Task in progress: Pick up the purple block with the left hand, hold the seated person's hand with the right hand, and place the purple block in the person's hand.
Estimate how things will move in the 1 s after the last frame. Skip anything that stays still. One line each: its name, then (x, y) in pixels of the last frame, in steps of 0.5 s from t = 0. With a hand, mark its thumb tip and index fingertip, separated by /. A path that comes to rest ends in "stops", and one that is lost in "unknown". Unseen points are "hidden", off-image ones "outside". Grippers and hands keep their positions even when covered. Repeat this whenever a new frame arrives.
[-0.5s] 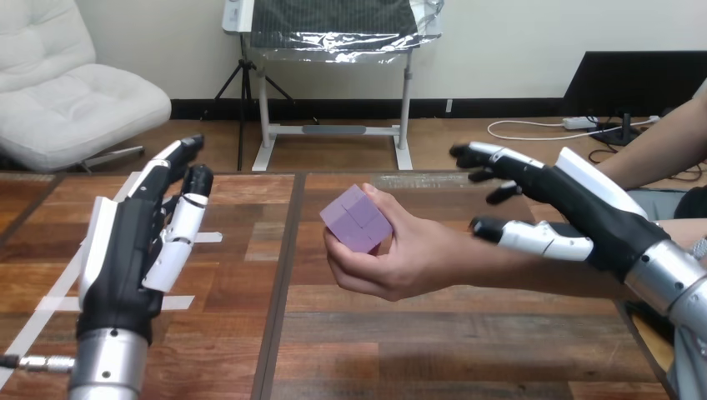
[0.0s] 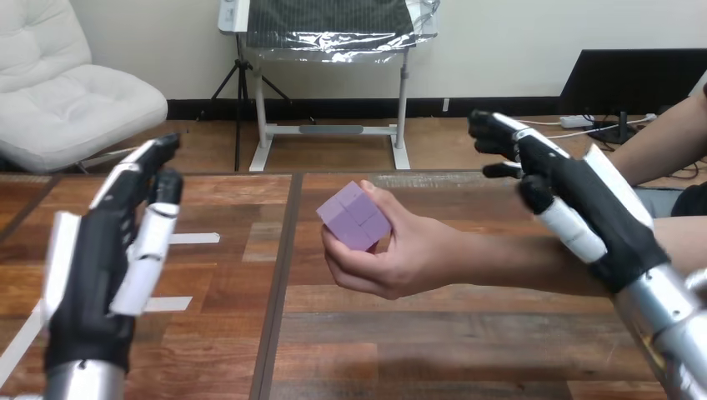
left robot hand: (170, 173)/(175, 138) (152, 177)/(157, 137) (149, 176)/(164, 135)
right robot hand: (526, 183)/(474, 116) (551, 185)/(478, 107) (603, 189)/(492, 91)

